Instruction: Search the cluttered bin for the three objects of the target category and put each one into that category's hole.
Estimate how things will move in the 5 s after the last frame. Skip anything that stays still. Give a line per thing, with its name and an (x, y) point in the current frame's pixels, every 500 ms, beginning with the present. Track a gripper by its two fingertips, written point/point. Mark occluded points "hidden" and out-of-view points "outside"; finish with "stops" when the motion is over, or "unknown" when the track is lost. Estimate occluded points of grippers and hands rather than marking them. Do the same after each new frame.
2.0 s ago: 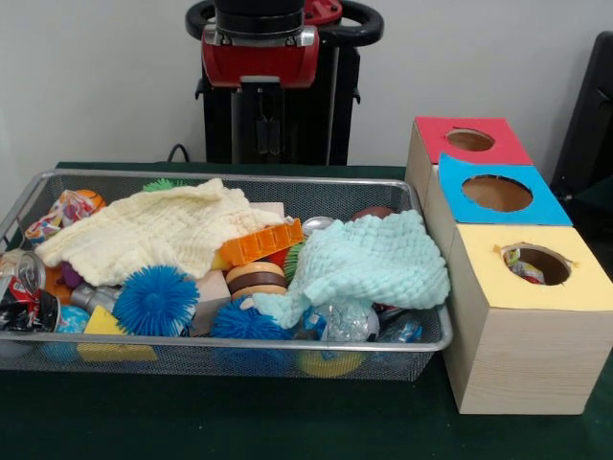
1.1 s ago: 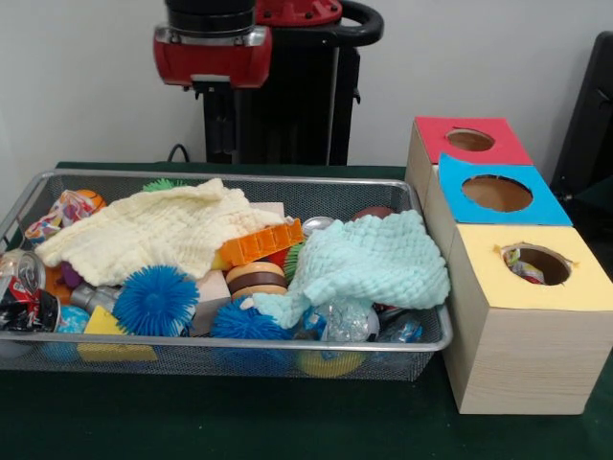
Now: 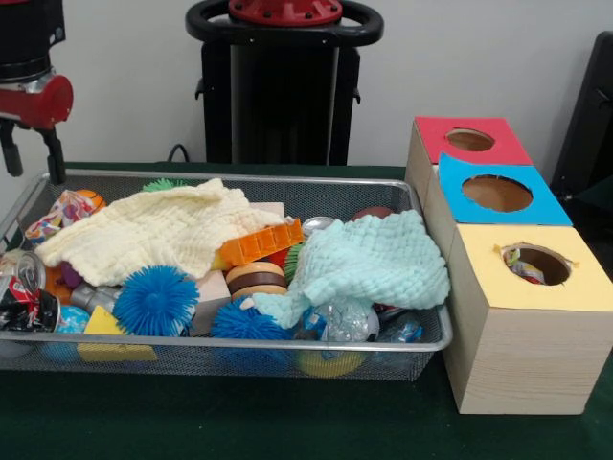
gripper: (49, 183)/(16, 177) (31, 165)/outside (41, 164)/(5, 157) (77, 182)/(41, 177) (93, 195)/(58, 191) (107, 210)/(73, 206) (114, 223)/(81, 219) (95, 218)/(62, 213) (64, 203)/(31, 197) (70, 201)/(36, 195) (88, 199)/(55, 194)

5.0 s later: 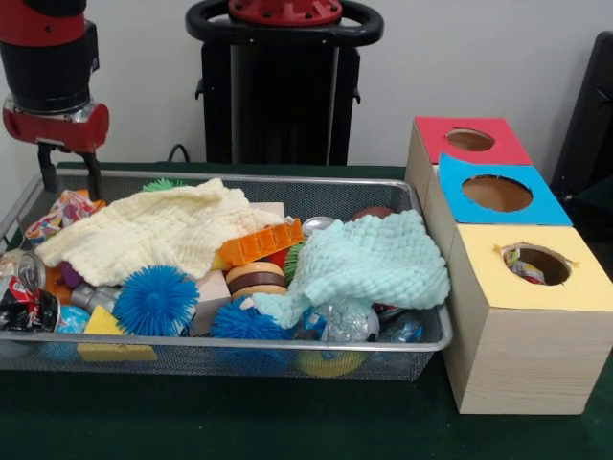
gripper: (88, 199)/(55, 194) (91, 199)/(60, 194) (96, 204)/(66, 200) (110, 213)/(86, 210) (101, 213)/(101, 213) (71, 196)/(71, 196) (27, 170)/(27, 170) (17, 166)/(17, 166) (31, 174)/(31, 174) (49, 178)/(26, 173) (62, 178)/(32, 172)

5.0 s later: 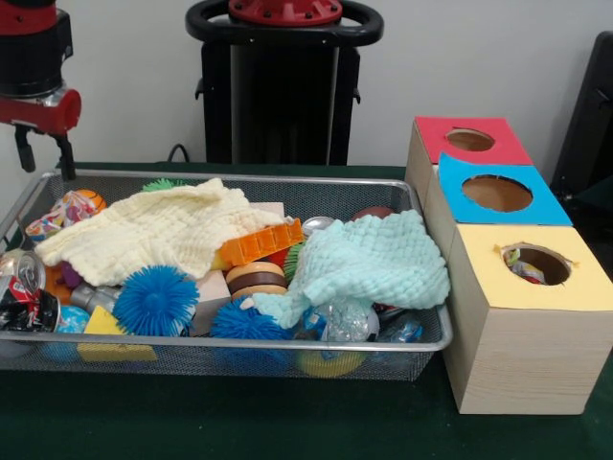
polka-dot cloth: (61, 217) (61, 217) (61, 217) (65, 222) (64, 222) (61, 219) (60, 225) (64, 231) (60, 229) (23, 215) (2, 194)
small orange basketball: (84, 209) (84, 209) (84, 209) (84, 209) (84, 209) (84, 209) (80, 212) (79, 217) (81, 218) (80, 217) (67, 218)
gripper: (62, 178)/(32, 172) (73, 183)/(42, 178) (91, 196)/(60, 191) (115, 210)/(85, 207) (113, 210)/(83, 207) (94, 203)/(64, 199) (93, 220)/(64, 216) (95, 249)/(94, 249) (90, 248)/(90, 248) (51, 212)/(51, 212) (17, 170)/(17, 170)

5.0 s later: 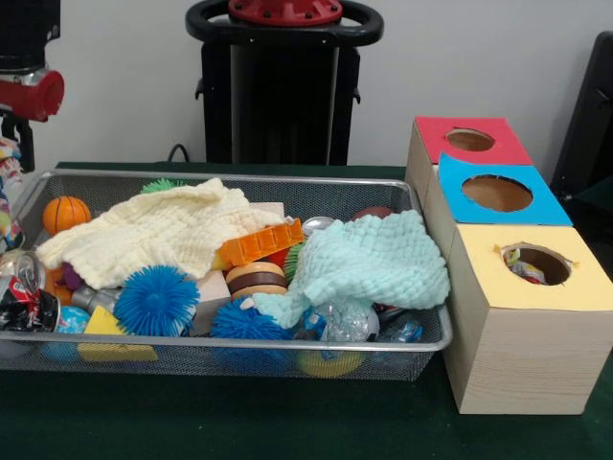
polka-dot cloth: (2, 194) (16, 160) (66, 149) (125, 150) (199, 159) (288, 159) (406, 129) (454, 123) (473, 153) (492, 172) (508, 175)
gripper: (17, 170)/(17, 170) (37, 147)/(37, 147) (92, 140)/(92, 140) (148, 140)/(148, 140) (222, 146)/(222, 146) (305, 142)/(305, 142) (418, 114)/(418, 114) (471, 98)/(471, 98) (485, 138)/(485, 138) (508, 151)/(508, 151) (528, 153)/(528, 153)

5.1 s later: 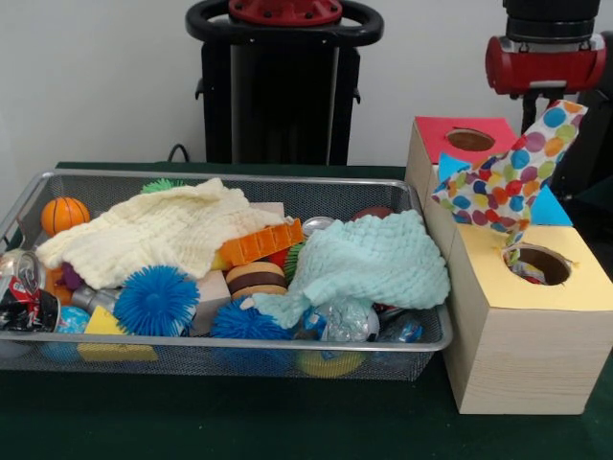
polka-dot cloth: (511, 175) (529, 172) (534, 160) (540, 158) (535, 176) (525, 196) (528, 203) (537, 204) (545, 202) (546, 201) (566, 200)
gripper: (529, 155)/(529, 155) (541, 153)/(541, 153) (549, 139)/(549, 139) (557, 136)/(557, 136) (550, 156)/(550, 156) (537, 178)/(537, 178) (539, 185)/(539, 185) (553, 185)/(553, 185) (562, 182)/(562, 182) (561, 182)/(561, 182) (581, 177)/(581, 177)

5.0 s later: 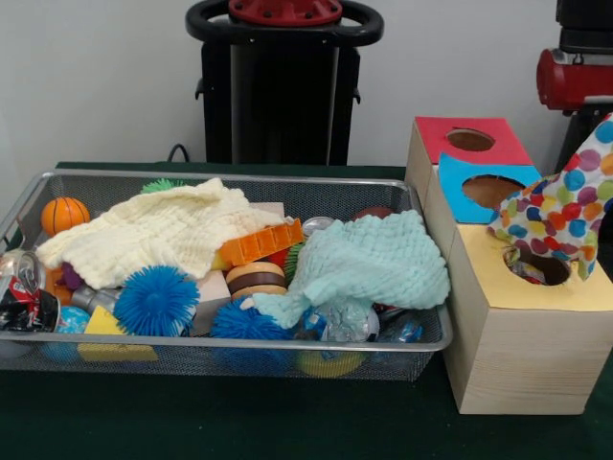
polka-dot cloth: (566, 200) (575, 200) (558, 205) (500, 222) (484, 233) (513, 234) (540, 232) (547, 228) (539, 228) stops
gripper: (581, 177)/(581, 177) (593, 175)/(593, 175) (579, 182)/(579, 182) (514, 213)/(514, 213) (494, 233)/(494, 233) (537, 225)/(537, 225) (580, 205)/(580, 205) (581, 201)/(581, 201) (565, 204)/(565, 204) (565, 204)/(565, 204) (576, 204)/(554, 204)

